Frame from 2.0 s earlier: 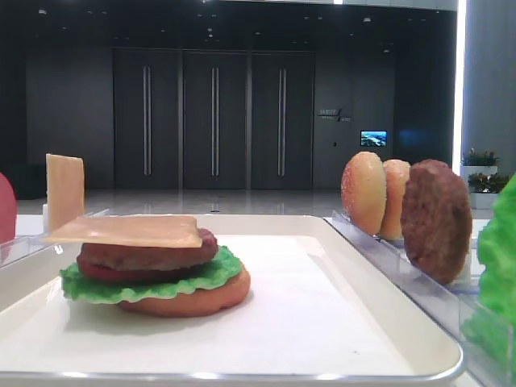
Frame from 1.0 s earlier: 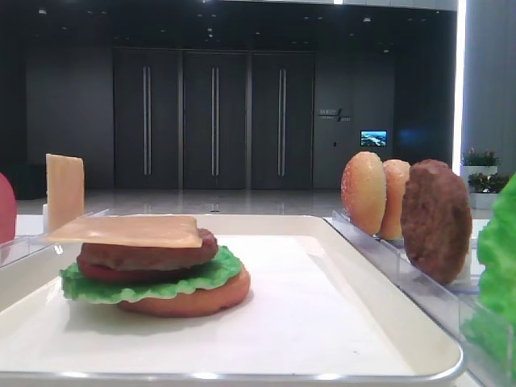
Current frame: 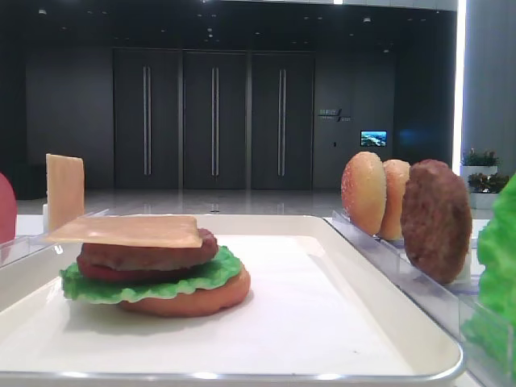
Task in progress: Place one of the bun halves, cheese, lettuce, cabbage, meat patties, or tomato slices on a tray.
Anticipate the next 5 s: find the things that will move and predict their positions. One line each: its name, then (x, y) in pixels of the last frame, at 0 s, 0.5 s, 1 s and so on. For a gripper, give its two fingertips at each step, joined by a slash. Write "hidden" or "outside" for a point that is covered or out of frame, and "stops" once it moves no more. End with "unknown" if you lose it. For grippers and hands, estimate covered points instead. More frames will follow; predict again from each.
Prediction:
black robot gripper: outside outside outside outside (514, 100)/(514, 106) (446, 95)/(479, 103) (350, 91)/(392, 99) (335, 119)/(377, 127) (338, 148)/(377, 153) (336, 164)/(374, 168) (345, 173)/(370, 174)

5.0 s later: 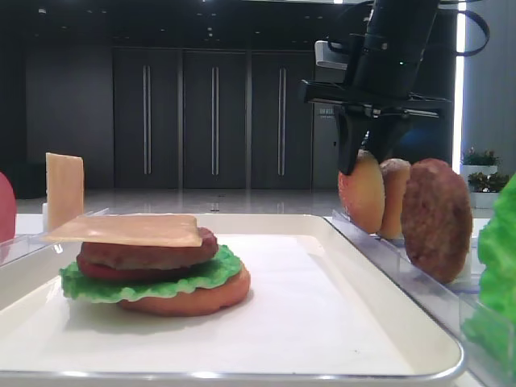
sesame top bun half: (361, 192) (358, 163) (364, 126) (284, 90) (148, 72) (134, 98) (125, 139) (119, 152) (122, 165) (126, 168) (152, 181)
black robot gripper: (346, 174)/(370, 174) (342, 142)/(367, 143) (345, 100)/(373, 102) (267, 49)/(301, 56) (142, 11)/(181, 28) (128, 41)/(169, 65) (121, 85)/(163, 109) (115, 99)/(157, 124) (117, 112)/(159, 141) (120, 113)/(161, 154) (128, 129)/(206, 189)

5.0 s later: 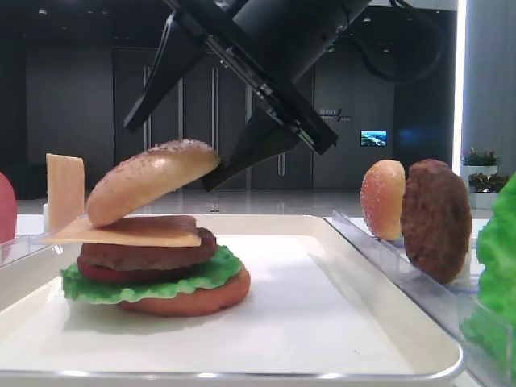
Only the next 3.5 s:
sesame top bun half: (152, 181) (166, 209) stops
black robot gripper: (128, 129)/(206, 189) (173, 170)/(253, 211) (236, 125)/(310, 147) (299, 80)/(368, 84) (406, 73)/(476, 82) outside outside outside

